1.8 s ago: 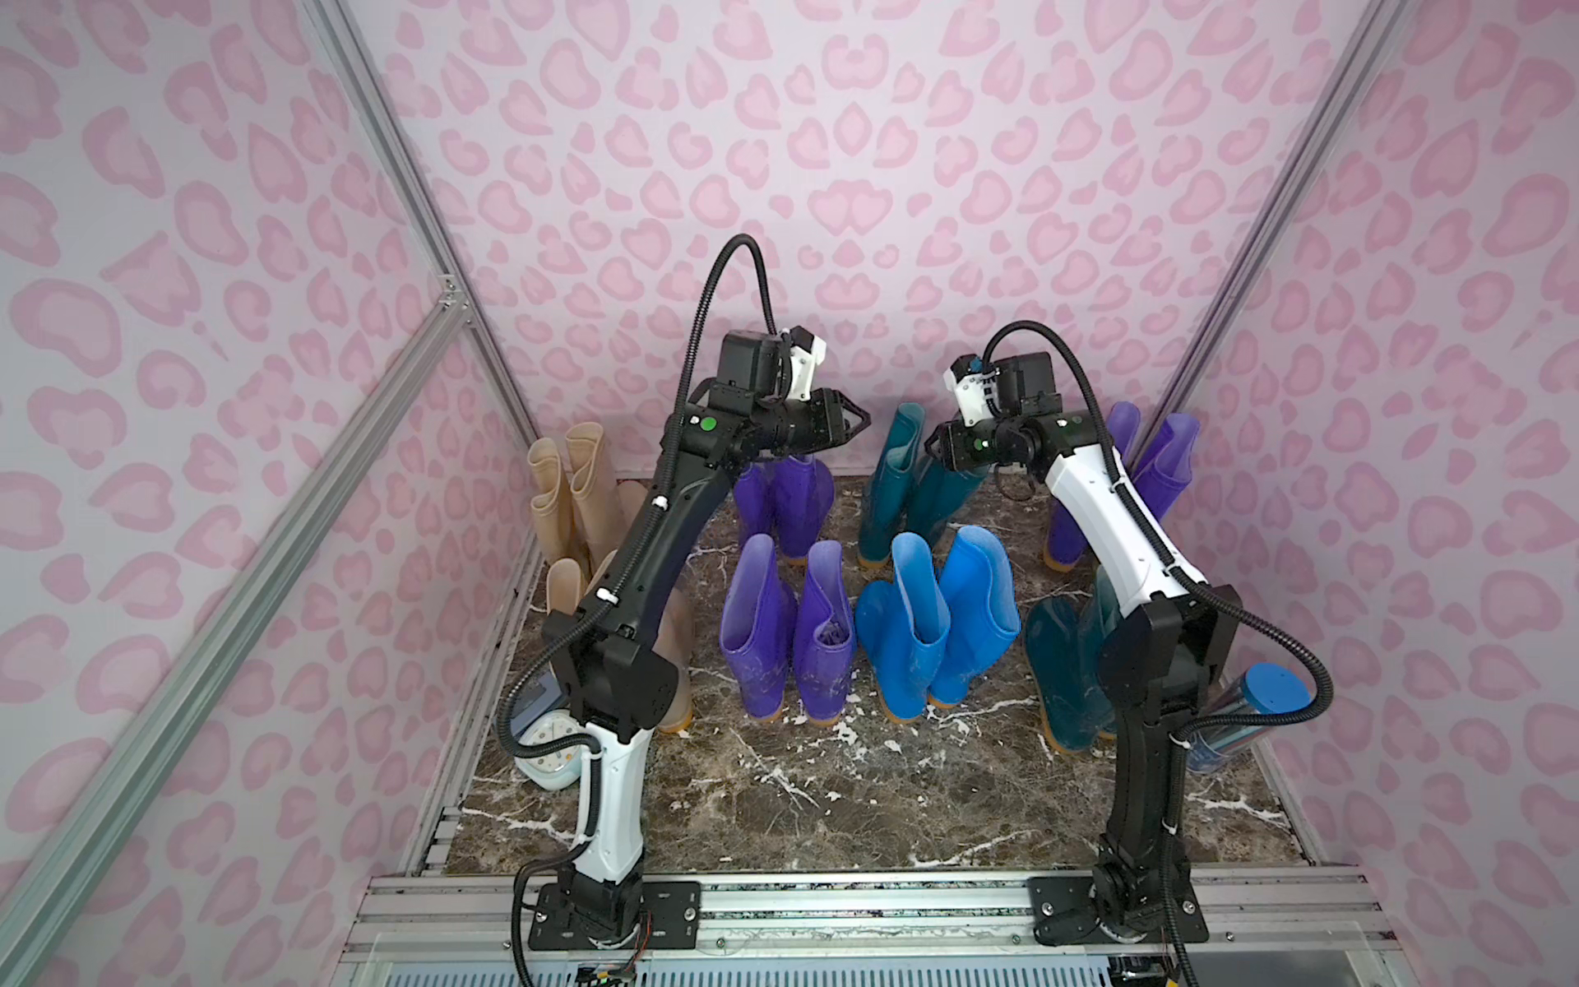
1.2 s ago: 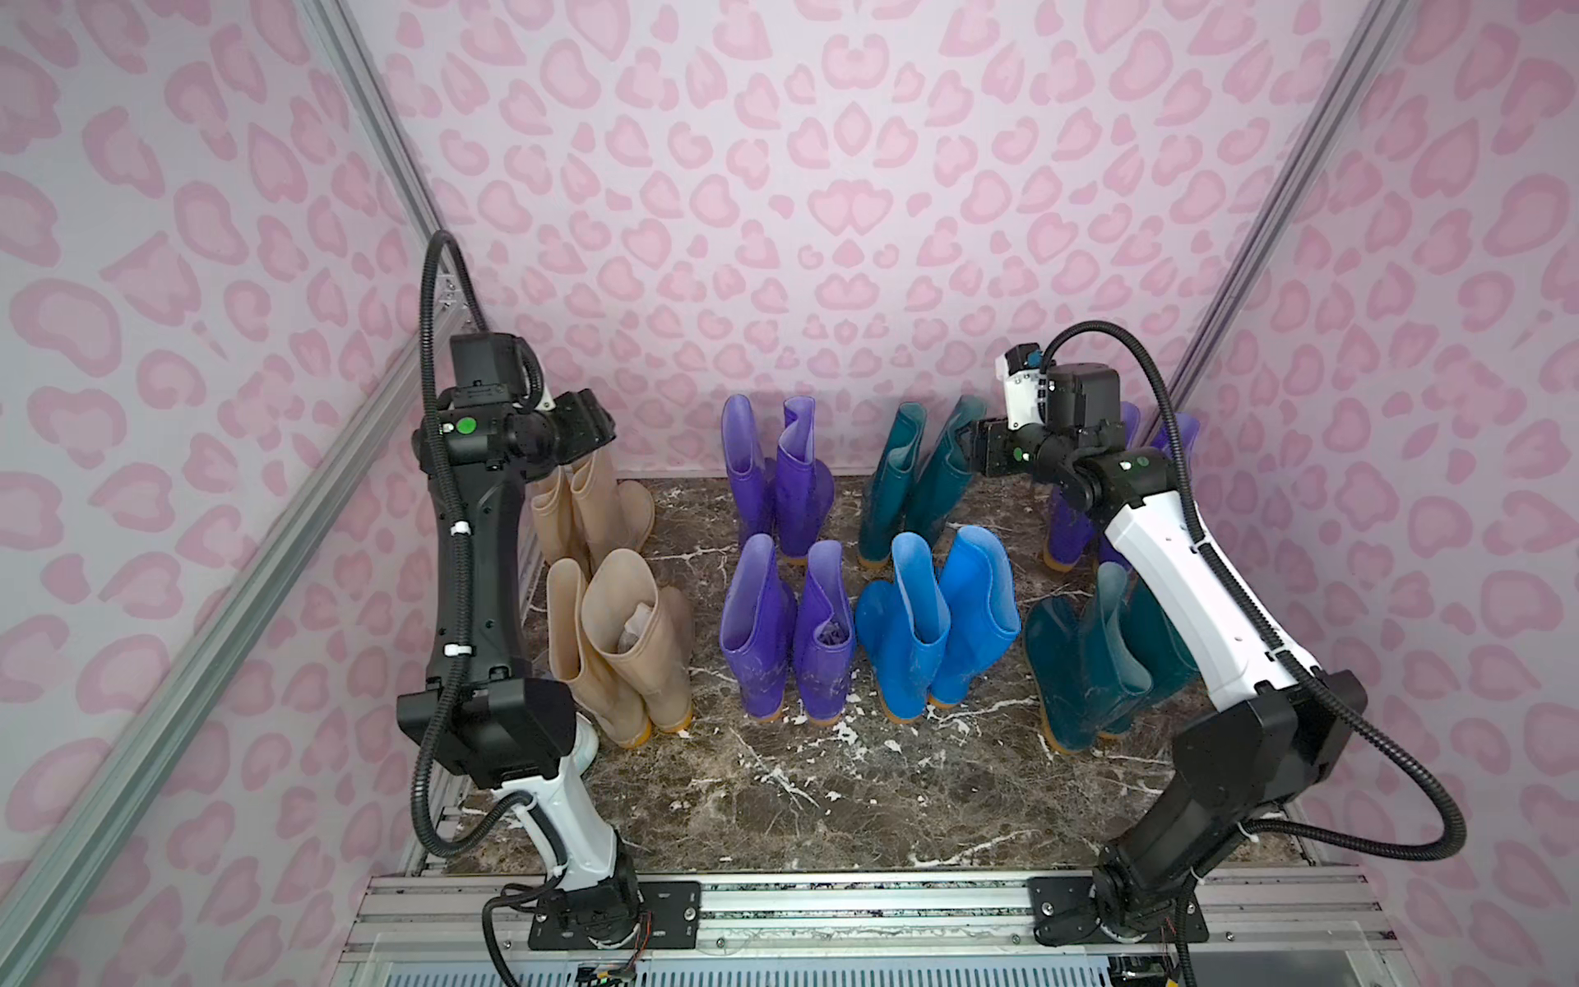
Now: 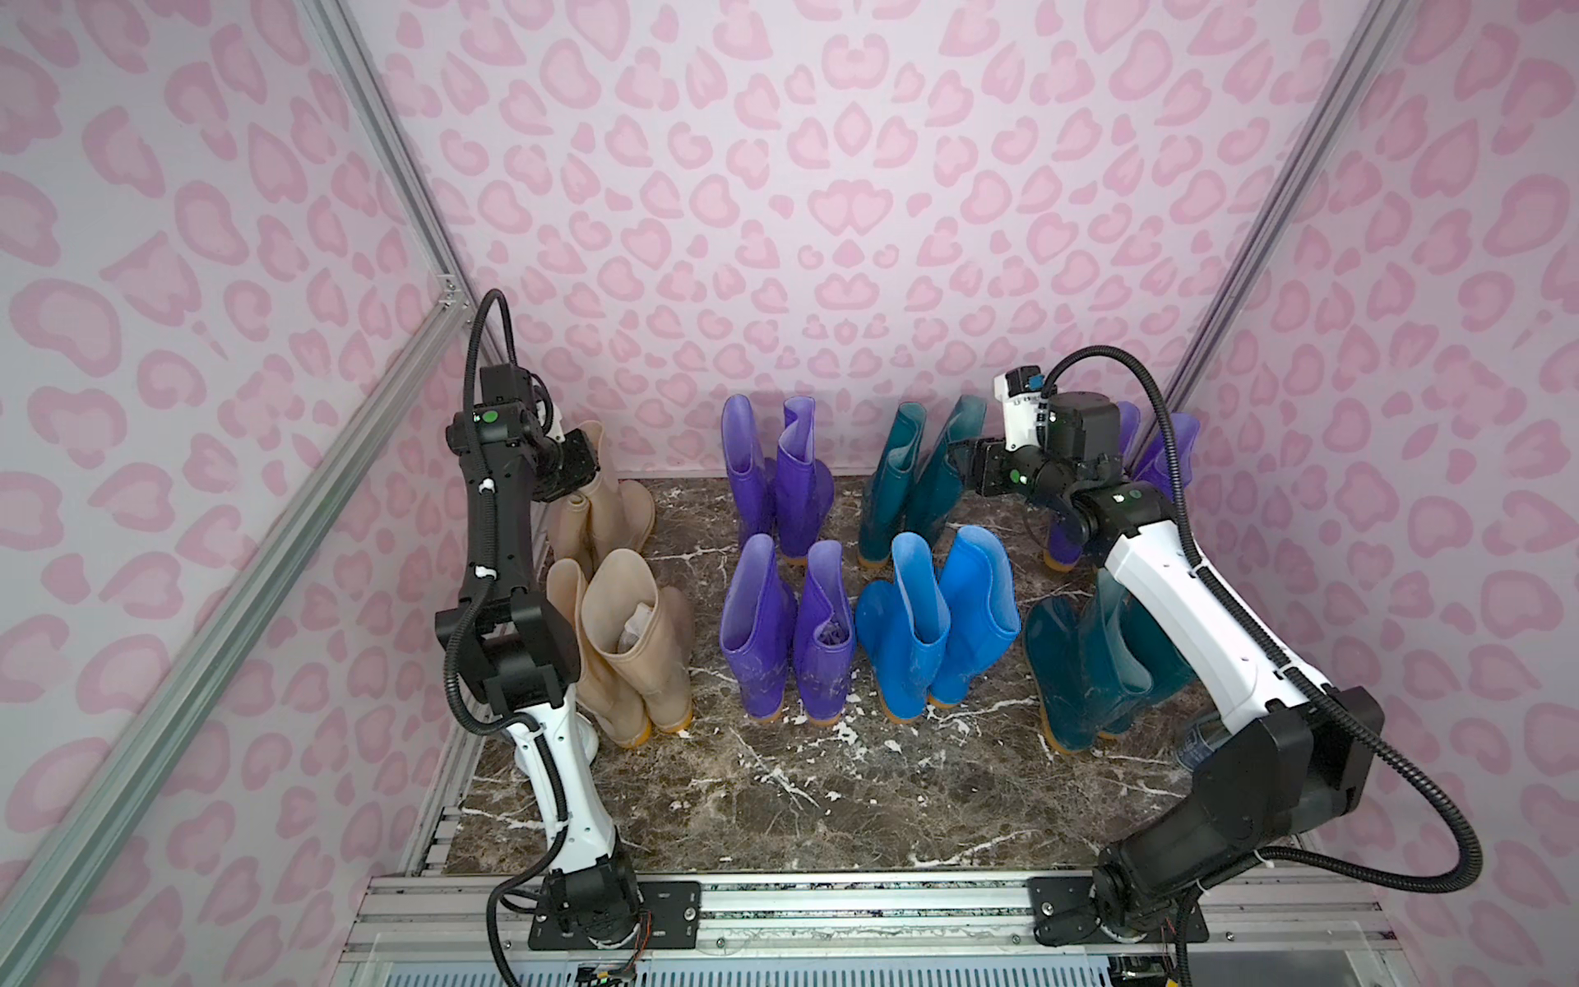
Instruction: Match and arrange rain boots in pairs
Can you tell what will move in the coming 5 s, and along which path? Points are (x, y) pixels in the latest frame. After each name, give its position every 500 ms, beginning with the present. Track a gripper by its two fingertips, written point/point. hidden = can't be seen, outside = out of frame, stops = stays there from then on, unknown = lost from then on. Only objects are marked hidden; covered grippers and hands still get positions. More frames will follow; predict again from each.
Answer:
beige rain boot: (570, 508) (644, 508) (666, 489) stops
beige rain boot: (612, 501) (688, 491) (706, 479) stops
purple rain boot: (1086, 489) (1086, 489) (1086, 489) (1086, 489) (1086, 489) (1083, 489) (1081, 489) (1083, 489) (1039, 485) (995, 481) (994, 481)
purple rain boot: (1147, 489) (1147, 489) (1147, 489) (1144, 491) (1138, 494) (1135, 496) (1135, 496) (1135, 496) (1091, 494) (1046, 491) (1041, 489)
robot's left gripper: (593, 477)/(597, 475) (656, 462)/(660, 461) (693, 446)/(696, 445) (693, 435)/(716, 420) (669, 428)/(699, 411) (655, 454)/(687, 435) (657, 473)/(688, 455) stops
robot's right gripper: (950, 448)/(988, 444) (953, 447)/(988, 444) (964, 447)/(1001, 444) (1069, 424)/(1118, 433) (1139, 424)/(1192, 441) (1144, 435)/(1146, 436) (1121, 432)/(1155, 442) (1110, 440)/(1149, 452) (1069, 432)/(1072, 432) (1021, 438)/(1023, 438) (1012, 430)/(1033, 432)

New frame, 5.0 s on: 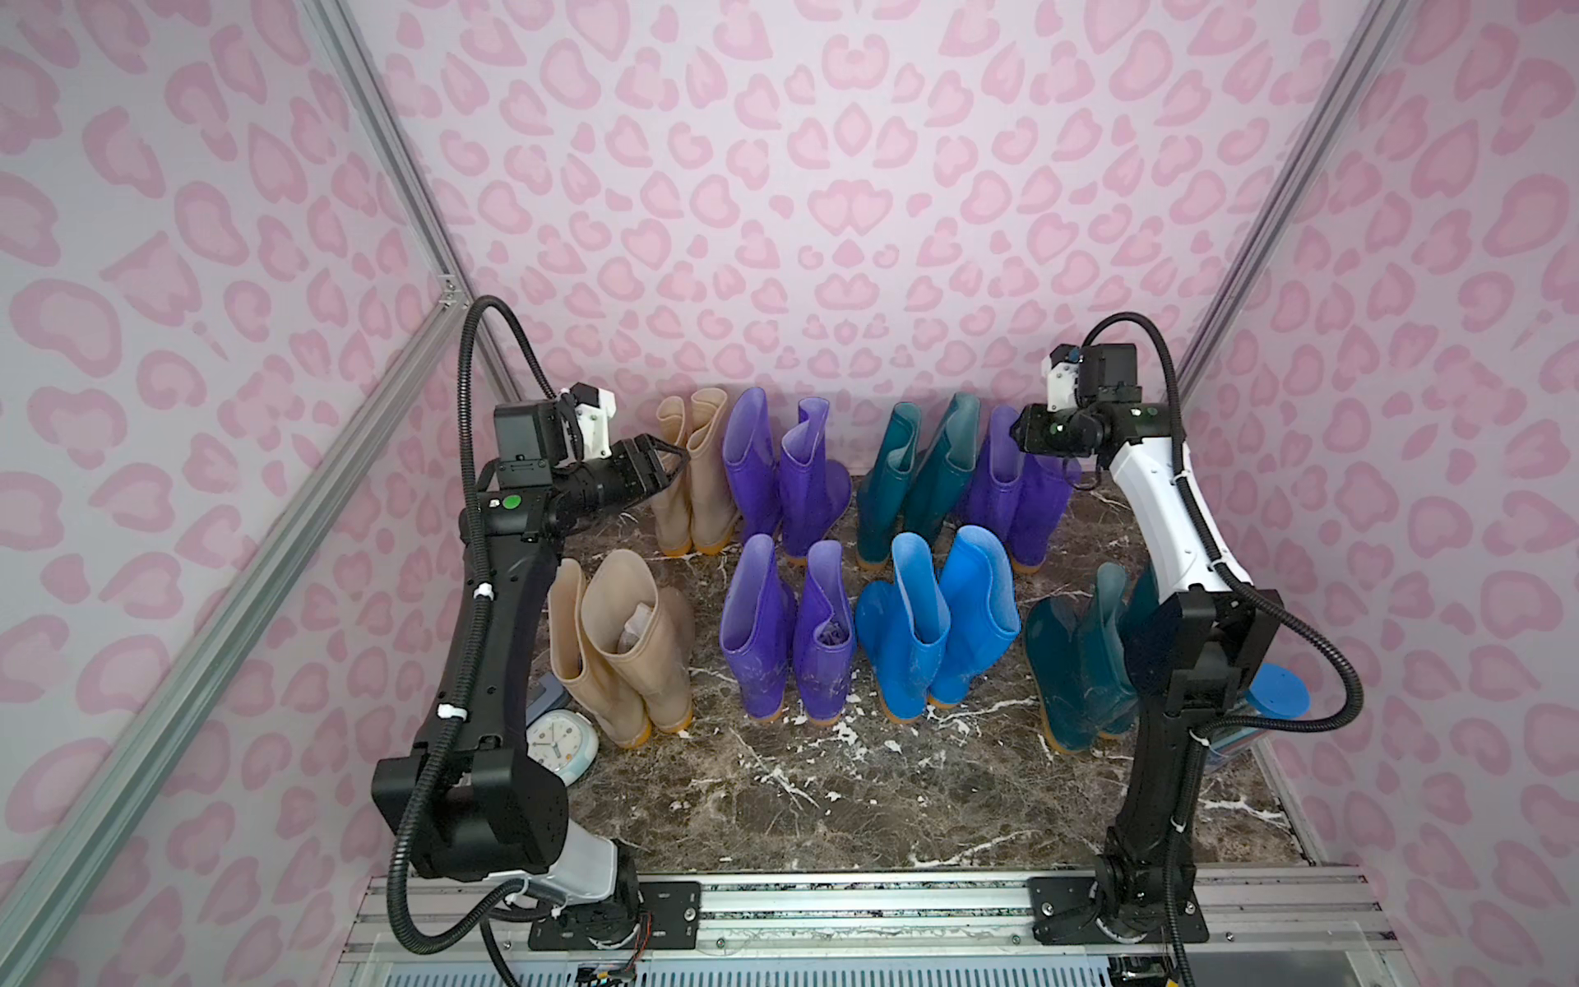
beige rain boot: (590, 659) (590, 659) (590, 659) (592, 661) (611, 654) (651, 629) (663, 622) stops
beige rain boot with paper stuffing: (641, 639) (641, 639) (641, 639) (643, 639) (662, 630) (700, 606) stops
teal rain boot: (1076, 661) (1078, 661) (1080, 661) (1081, 661) (1081, 661) (1081, 661) (1081, 661) (1081, 661) (1081, 661) (1048, 624) (1022, 627)
teal rain boot: (1150, 642) (1150, 642) (1150, 642) (1150, 642) (1150, 642) (1150, 642) (1150, 642) (1150, 642) (1150, 642) (1097, 625) (1067, 628)
robot's left gripper: (659, 473)/(689, 455) (620, 513)/(666, 496) (612, 623)/(671, 613) (565, 622)/(622, 607) (632, 585)/(635, 584) (690, 561)/(693, 561) (668, 564)/(710, 563) (656, 542)/(711, 533) (678, 549)/(729, 542) (681, 533)/(731, 526) (677, 530)/(728, 524)
robot's right gripper: (1012, 430)/(1033, 432) (1052, 412)/(1096, 418) (1027, 428)/(1073, 432) (1023, 439)/(1069, 440) (1025, 437)/(1071, 438) (1041, 438)/(1088, 440) (1061, 459)/(1113, 465) (1108, 569)/(1175, 582) (1120, 617)/(1164, 628) (1080, 578)/(1082, 578) (1036, 576)/(1039, 576)

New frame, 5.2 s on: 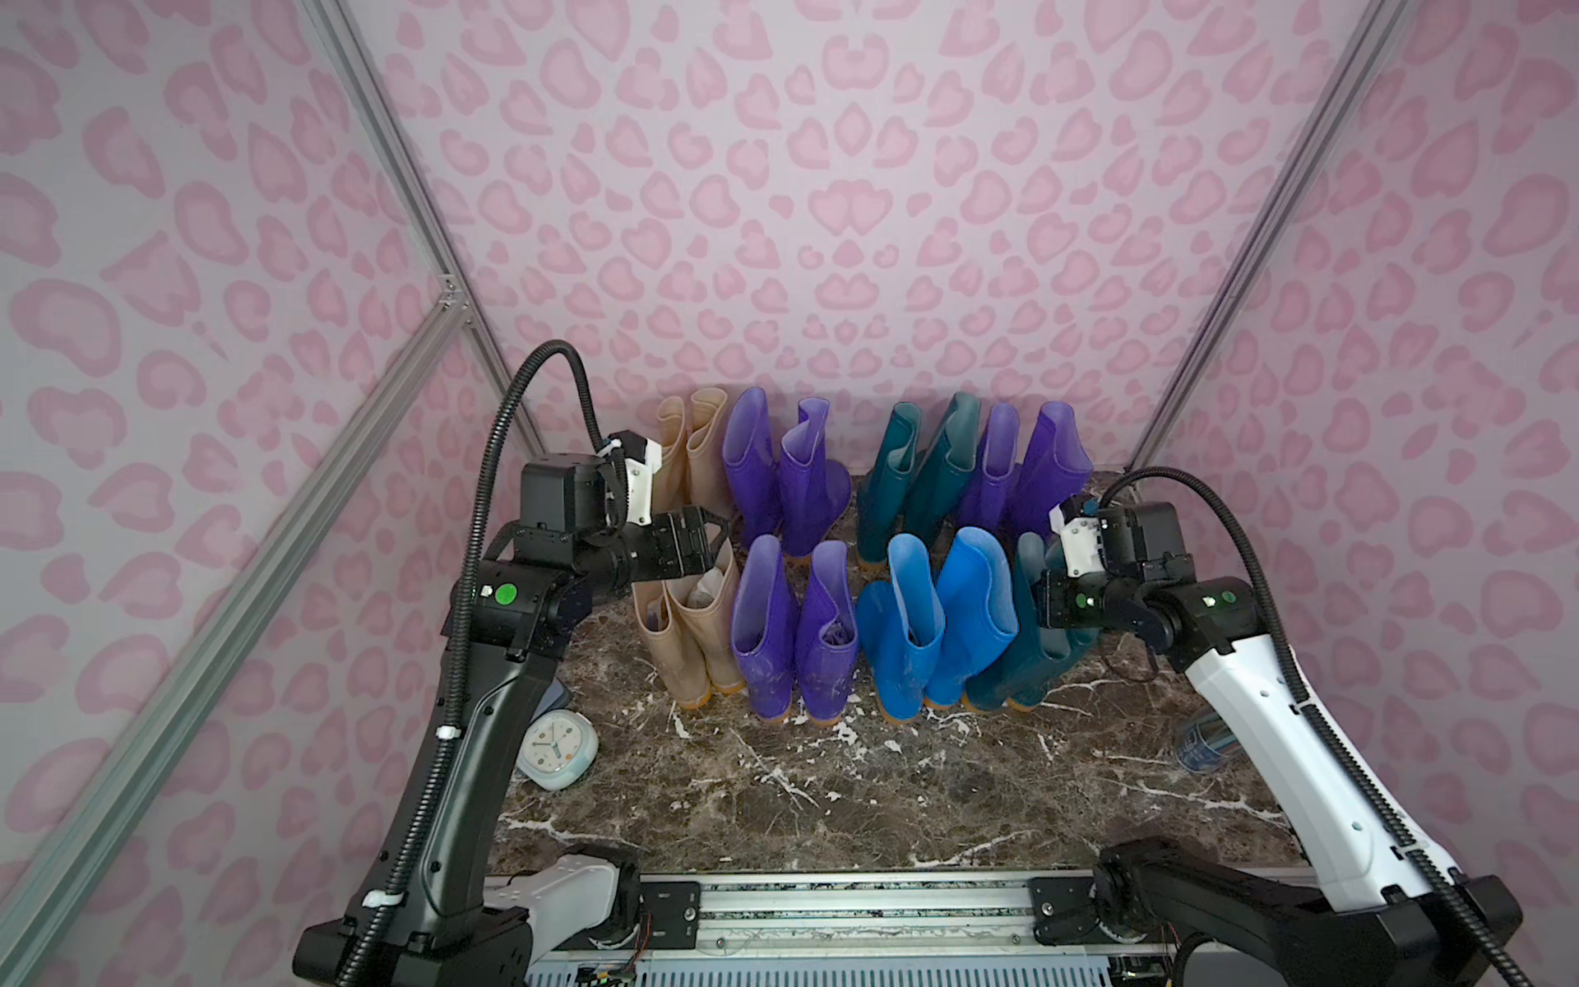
teal rain boot: (1056, 629) (1061, 624) (1069, 619) (1084, 623) (1088, 624) (1088, 624) (1088, 624) (1088, 624) (1088, 624) (1080, 622) (1059, 615)
robot's right gripper: (1033, 593)/(1035, 593) (1065, 556)/(1109, 559) (1090, 575)/(1101, 578) (1104, 572)/(1121, 576) (1028, 521)/(1073, 523) (1020, 528)/(1022, 528) (1022, 543)/(1025, 543) (1005, 541)/(1029, 537) (1124, 531)/(1201, 550) (1102, 529)/(1123, 534) (1070, 530)/(1071, 530)

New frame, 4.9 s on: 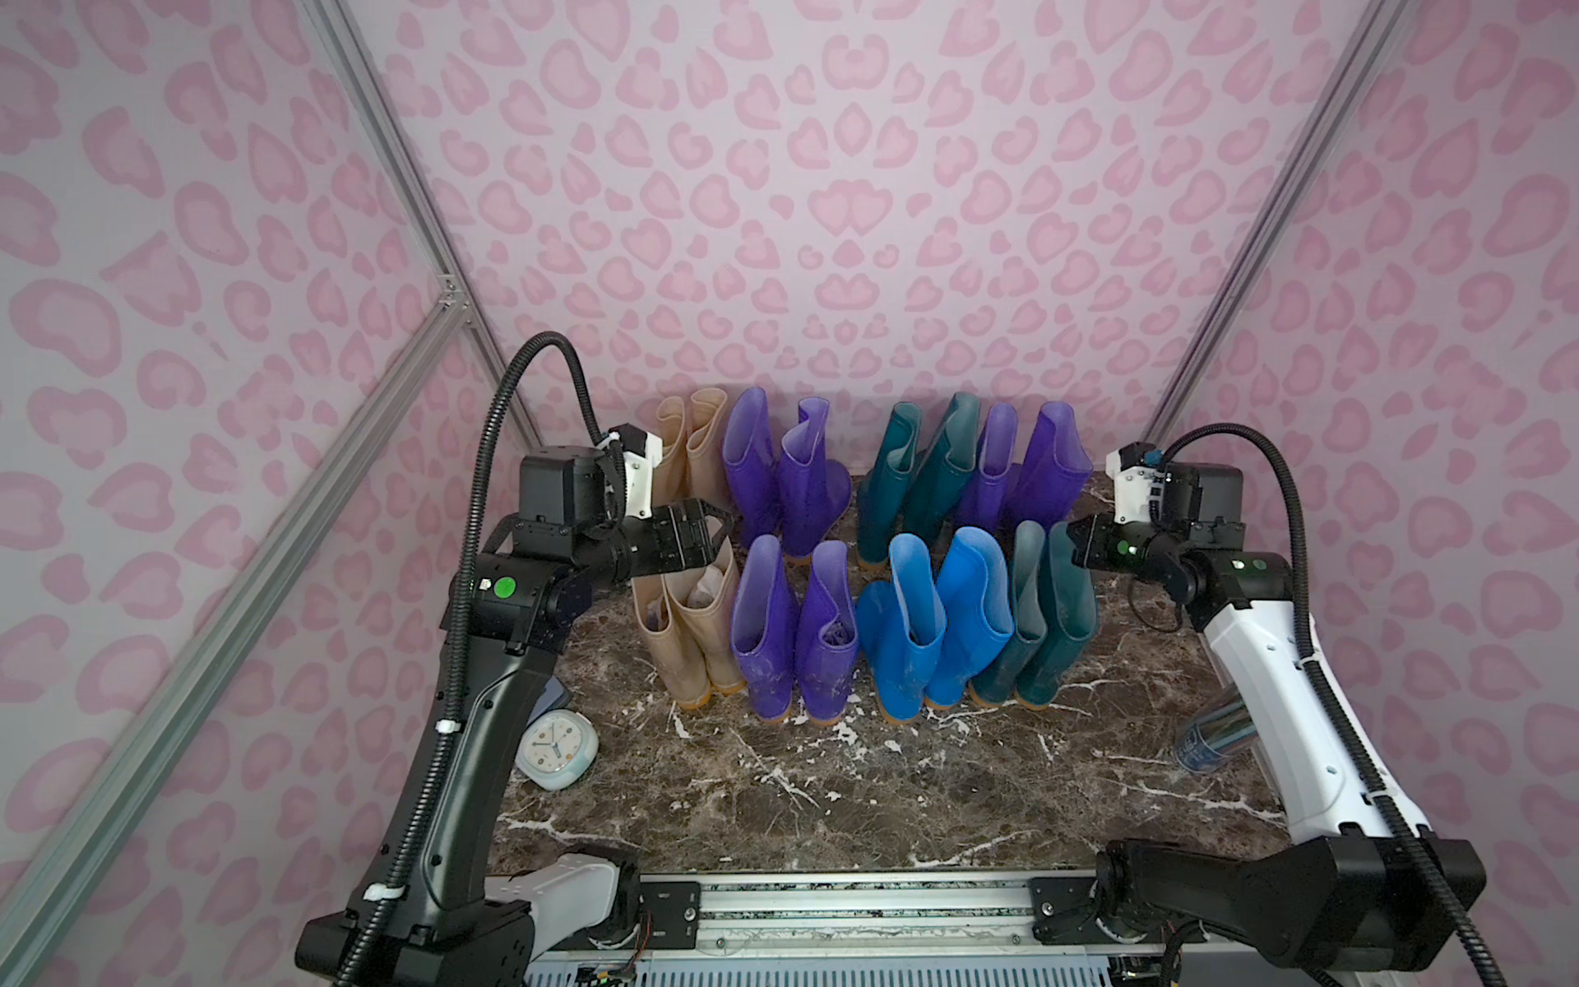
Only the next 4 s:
robot's left gripper: (681, 528)/(731, 520) (682, 527)/(732, 519) (631, 506)/(694, 495) (464, 545)/(548, 514) (516, 591)/(584, 565) (580, 623)/(641, 605) (599, 611)/(660, 600) stops
robot's right gripper: (1070, 528)/(1071, 528) (1076, 522)/(1103, 526) (1084, 459)/(1133, 466) (1195, 478)/(1276, 516) (1142, 561)/(1211, 591) (1099, 579)/(1163, 600) (1057, 584)/(1117, 594) (1058, 594)/(1122, 608) (1065, 592)/(1130, 608)

